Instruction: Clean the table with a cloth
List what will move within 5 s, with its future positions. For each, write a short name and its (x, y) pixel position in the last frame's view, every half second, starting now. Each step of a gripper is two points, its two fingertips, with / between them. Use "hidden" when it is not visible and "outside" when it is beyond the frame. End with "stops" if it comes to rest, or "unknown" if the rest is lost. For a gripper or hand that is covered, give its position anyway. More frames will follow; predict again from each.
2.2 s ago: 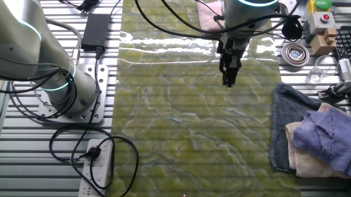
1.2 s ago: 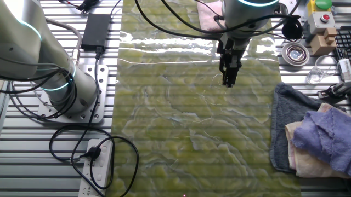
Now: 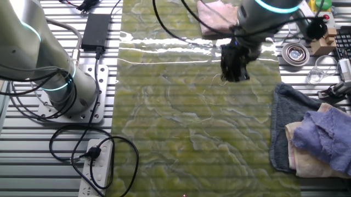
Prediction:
gripper: (224, 79)/(225, 82) (227, 82)/(227, 82) (228, 72)/(228, 72) (228, 72)/(228, 72) (226, 63)/(226, 63) (223, 40)/(223, 40) (222, 31)/(222, 31) (222, 30)/(222, 30) (224, 16)/(224, 16) stops

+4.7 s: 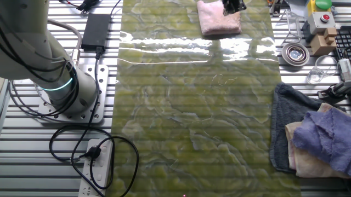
gripper: (225, 16)/(225, 16) (225, 16)/(225, 16) (225, 16)/(225, 16) (224, 12)/(224, 12) (223, 9)/(223, 9) (224, 9)/(224, 9) (224, 9)/(224, 9) (223, 9)/(223, 9) (223, 9)/(223, 9) (223, 9)/(223, 9) (222, 10)/(224, 13)

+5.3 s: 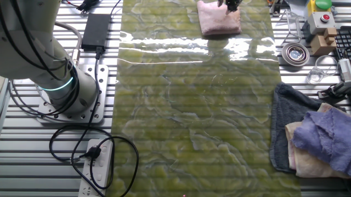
pink folded cloth: (219, 18) (219, 18) (219, 18) (219, 18) (219, 18) (219, 18) (219, 18) (219, 19) (219, 21) (219, 25) (217, 28)
gripper: (220, 8)/(226, 14) (218, 5)/(228, 17) (218, 5)/(229, 19) (217, 7)/(228, 20) (217, 8)/(228, 20) (217, 9)/(227, 21) (217, 9)/(227, 21) (219, 13)/(225, 20) (222, 18)/(223, 19) (221, 22)/(222, 23) (219, 26)/(221, 27)

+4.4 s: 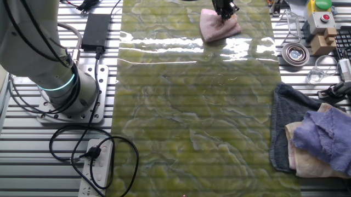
pink folded cloth: (219, 25) (218, 27) (216, 30) (215, 32) (213, 31) (213, 31) (214, 34) (214, 40) (212, 50) (212, 58) (214, 65)
gripper: (221, 21)/(222, 22) (220, 26)/(221, 27) (217, 27)/(219, 28) (218, 27)/(219, 28) (218, 27)/(218, 28) (217, 27)/(218, 28) (218, 29)/(218, 30) (215, 37)/(216, 38) (214, 46)/(215, 47) (214, 53)/(216, 54) (217, 59)/(218, 60)

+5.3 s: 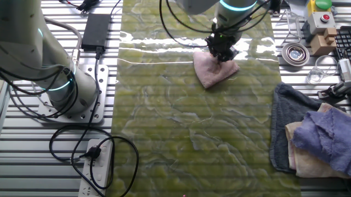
pink folded cloth: (214, 68) (212, 68) (212, 68) (212, 68) (212, 68) (212, 68) (212, 68) (210, 70) (205, 76) (203, 82) (201, 88)
gripper: (215, 62)/(217, 63) (214, 62)/(215, 63) (214, 62)/(215, 63) (213, 62)/(215, 63) (213, 62)/(215, 63) (213, 62)/(215, 63) (213, 62)/(214, 63) (213, 63)/(214, 64) (206, 71)/(207, 72) (204, 81)/(206, 82) (206, 84)/(207, 86)

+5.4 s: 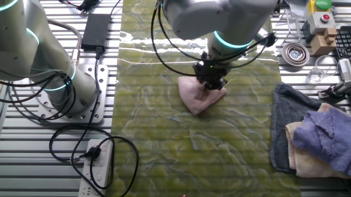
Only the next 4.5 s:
pink folded cloth: (200, 93) (191, 96) (182, 99) (174, 100) (169, 100) stops
gripper: (202, 87)/(204, 88) (192, 90)/(193, 91) (182, 91)/(183, 92) (173, 92)/(174, 93) (171, 93)/(172, 94) stops

